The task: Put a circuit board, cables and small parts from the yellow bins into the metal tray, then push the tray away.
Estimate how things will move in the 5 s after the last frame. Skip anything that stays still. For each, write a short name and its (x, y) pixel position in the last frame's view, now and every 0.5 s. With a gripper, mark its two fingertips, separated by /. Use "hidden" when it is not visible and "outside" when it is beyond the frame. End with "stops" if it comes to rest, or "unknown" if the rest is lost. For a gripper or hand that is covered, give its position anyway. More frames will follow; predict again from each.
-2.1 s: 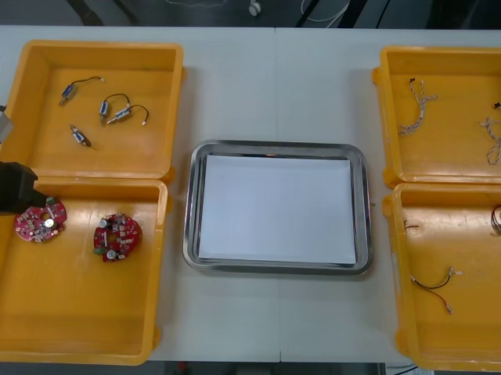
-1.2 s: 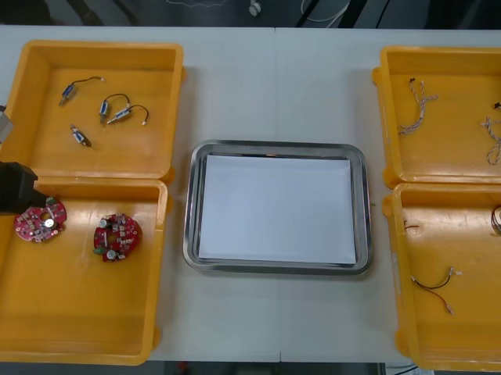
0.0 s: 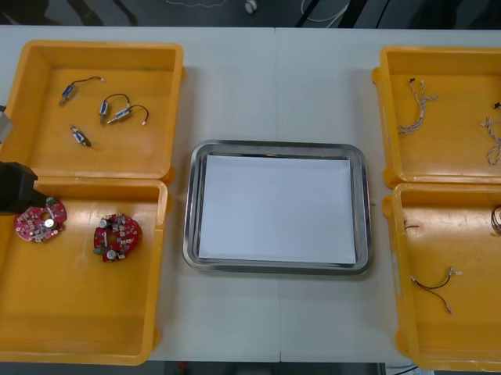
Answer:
red, black and yellow wire harness: (423, 275) (423, 275) (423, 275) (423, 275) (423, 275) (423, 275) (423, 275) (423, 275) (423, 275) (429, 275) (436, 274)
left gripper: (45, 202)/(41, 205) (45, 202)/(41, 205) (45, 202)/(41, 205) (46, 202)/(41, 205) (47, 203)/(43, 207) (45, 205)/(41, 210) (37, 209)/(32, 216) (54, 216)/(48, 222) (58, 220)/(52, 226) (60, 221)/(54, 228) (63, 223)/(57, 229)
right gripper: outside outside outside outside outside (474, 246)/(477, 238) (456, 257)/(459, 250) (440, 266)/(442, 260) (434, 267)/(436, 260) (447, 267)/(449, 260) (465, 267)/(467, 261)

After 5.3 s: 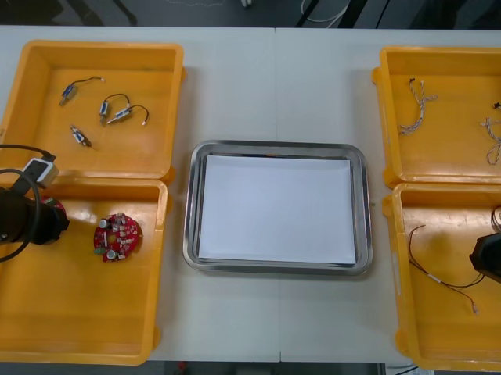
red round circuit board: (41, 219) (43, 220) (43, 225) (44, 232) (49, 253) (48, 264) (56, 270) stops
red, black and yellow wire harness: (441, 274) (463, 270) (483, 267) (492, 269) stops
left gripper: (65, 223)/(59, 230) (63, 225)/(56, 231) (63, 231)/(56, 237) (63, 241)/(56, 247) (67, 264)/(60, 270) (67, 274)/(60, 280) (76, 278)/(70, 284) (75, 274)/(68, 281) (74, 268)/(66, 277) (70, 261)/(62, 271) (66, 253)/(59, 265)
right gripper: (475, 267)/(478, 261) outside outside outside outside outside outside outside (498, 281)/(491, 251) (495, 285)/(488, 254) (493, 289)/(485, 258)

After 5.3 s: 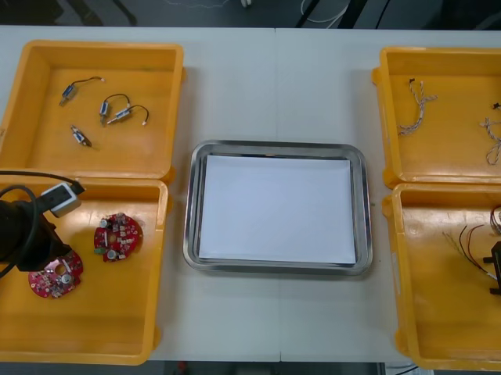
red round circuit board: (56, 273) (56, 273) (56, 273) (56, 273) (56, 273) (56, 272) (55, 269) (30, 258) (22, 252) (61, 247) (116, 239)
red, black and yellow wire harness: (493, 271) (493, 271) (490, 275) (493, 280) (496, 269) (498, 249) (499, 224) (486, 212) (459, 202) (442, 196) (433, 194)
left gripper: (64, 248)/(56, 261) (67, 255)/(60, 270) (66, 256)/(60, 270) (67, 254)/(61, 270) (67, 254)/(62, 270) (66, 255)/(62, 269) (64, 254)/(61, 265) (39, 242)/(36, 254) (32, 234)/(28, 247) (69, 228)/(65, 241) (122, 220)/(119, 233)
right gripper: (491, 291)/(484, 260) (490, 287)/(485, 269) (492, 284)/(490, 277) outside outside outside outside (491, 199)/(488, 193) (471, 192)/(473, 187) (452, 184)/(457, 181) (443, 183)/(448, 180)

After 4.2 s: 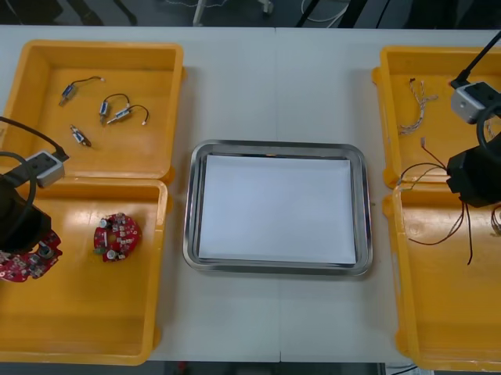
red round circuit board: (28, 252) (82, 243) (140, 240) (196, 232) (220, 228) (223, 230) stops
red, black and yellow wire harness: (446, 198) (438, 195) (430, 196) (421, 203) (420, 207) (421, 207) (421, 207) (412, 212) (367, 215) (332, 224) (318, 229)
left gripper: (38, 234)/(34, 247) (90, 224)/(86, 237) (145, 220)/(142, 233) (199, 214)/(197, 226) (222, 211)/(221, 223) (226, 211)/(224, 225) (227, 208)/(224, 226) (226, 200)/(222, 221) (183, 170)/(165, 191) (134, 146)/(104, 162) (100, 127)/(70, 142)
right gripper: (457, 187)/(462, 184) (448, 183)/(453, 180) (439, 185)/(444, 182) (429, 194)/(435, 191) (427, 198)/(433, 195) (429, 198)/(434, 195) (429, 198)/(434, 195) (417, 204)/(422, 201) (369, 205)/(374, 200) (328, 215)/(331, 209) (313, 220)/(315, 214)

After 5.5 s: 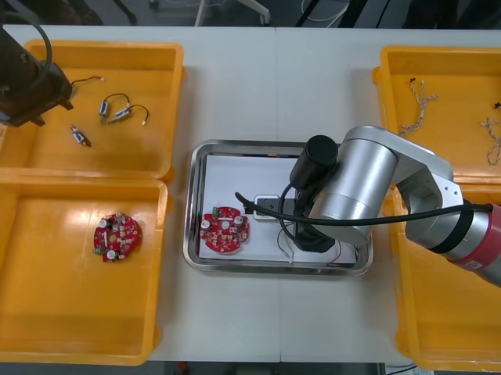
small blue and silver solenoid: (80, 137) (80, 137) (80, 137) (80, 137) (80, 137) (80, 137) (79, 137) (78, 136) (71, 129) (71, 112) (115, 109)
left gripper: (70, 108)/(41, 124) (58, 110)/(31, 127) (75, 112)/(50, 128) (81, 125)/(58, 141) (90, 130)/(67, 146) (91, 130)/(67, 145) (86, 134)/(72, 143) (82, 134)/(73, 140) (77, 126)/(66, 131) (79, 109)/(67, 112) (123, 107)/(110, 109)
right gripper: (303, 223)/(304, 217) (303, 229)/(305, 212) (307, 224)/(310, 199) (332, 197)/(339, 170) (347, 152)/(355, 125) (413, 104)/(419, 79) (472, 106)/(478, 83) outside outside outside outside

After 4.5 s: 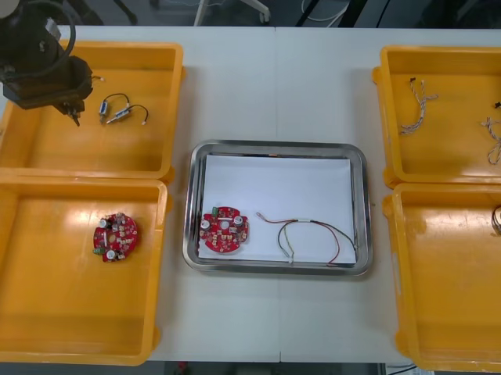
small blue and silver solenoid: (71, 112) (115, 109) (176, 135) (205, 159) (219, 175) (225, 180) stops
white twisted cable: (494, 140) (494, 140) (494, 140) (494, 140) (494, 140) (494, 140) (493, 138) (491, 132) (484, 128) (467, 129) (460, 128)
left gripper: (79, 109)/(67, 112) (123, 107)/(110, 109) (182, 134)/(170, 135) (210, 158)/(199, 159) (224, 174)/(214, 175) (230, 179)/(219, 180) (237, 177)/(211, 180) (223, 156)/(192, 162) (180, 124)/(147, 133) (122, 109)/(91, 118) (88, 117)/(56, 123)
right gripper: outside outside (485, 145)/(495, 123) (480, 146)/(490, 124) (480, 154)/(490, 131) (484, 156)/(487, 134) (485, 157)/(487, 134) (485, 149)/(484, 127) (475, 142)/(473, 121) (452, 145)/(447, 124) (441, 145)/(436, 123)

